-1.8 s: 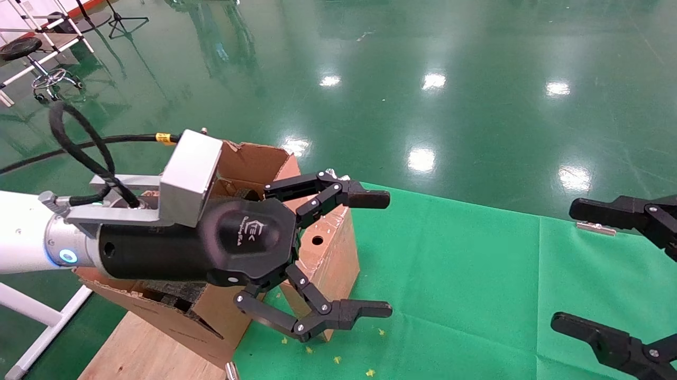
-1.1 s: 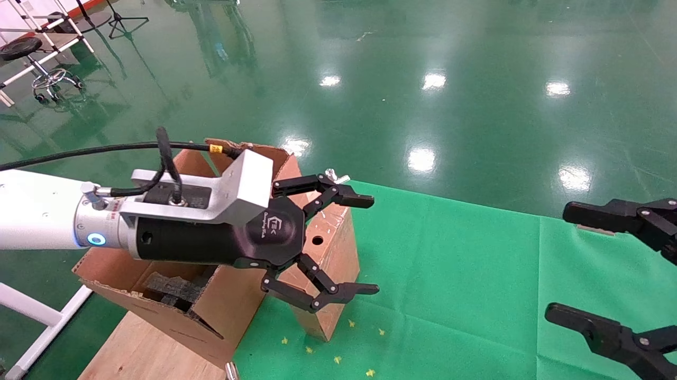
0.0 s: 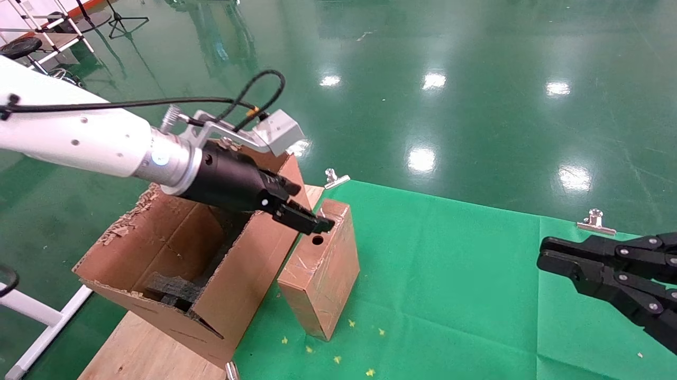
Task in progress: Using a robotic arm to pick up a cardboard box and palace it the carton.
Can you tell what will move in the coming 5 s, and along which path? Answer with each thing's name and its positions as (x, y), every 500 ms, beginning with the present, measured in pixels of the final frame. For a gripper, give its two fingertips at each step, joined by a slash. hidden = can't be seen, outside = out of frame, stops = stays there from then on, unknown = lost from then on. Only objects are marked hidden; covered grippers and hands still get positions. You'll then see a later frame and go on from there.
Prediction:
small brown cardboard box: (320, 269) (320, 269) (320, 269) (320, 269) (289, 248) (235, 212) (182, 176) (164, 179) (168, 208) (173, 234) (176, 246)
robot's left gripper: (332, 223)/(309, 192) (339, 252)/(315, 222) (337, 263)/(314, 231) (337, 261)/(316, 232) (337, 253)/(322, 233) (308, 155)/(299, 145) (193, 92)/(184, 83) (169, 170)/(161, 164) (167, 192)/(160, 187) (173, 212)/(165, 207) (179, 230)/(172, 225)
robot's right gripper: (645, 295)/(648, 274) (645, 287)/(646, 281) (645, 287)/(646, 281) (645, 297)/(649, 272) (654, 324)/(663, 255) (671, 349)/outside outside stops

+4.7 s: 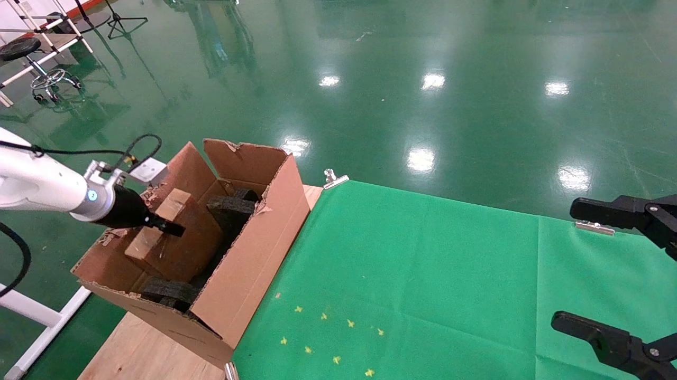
small brown cardboard box: (175, 242) (178, 249) (179, 251) (185, 245) (208, 271) (212, 278) stops
robot's left gripper: (176, 221)/(168, 216) (180, 233)/(174, 229) (184, 234)/(177, 230) (186, 236)/(174, 229) (199, 209)/(177, 196) (215, 190)/(191, 172) (251, 182)/(229, 161) (298, 182)/(280, 153) (343, 201)/(329, 159) (379, 267)/(375, 191) (387, 320)/(390, 218)

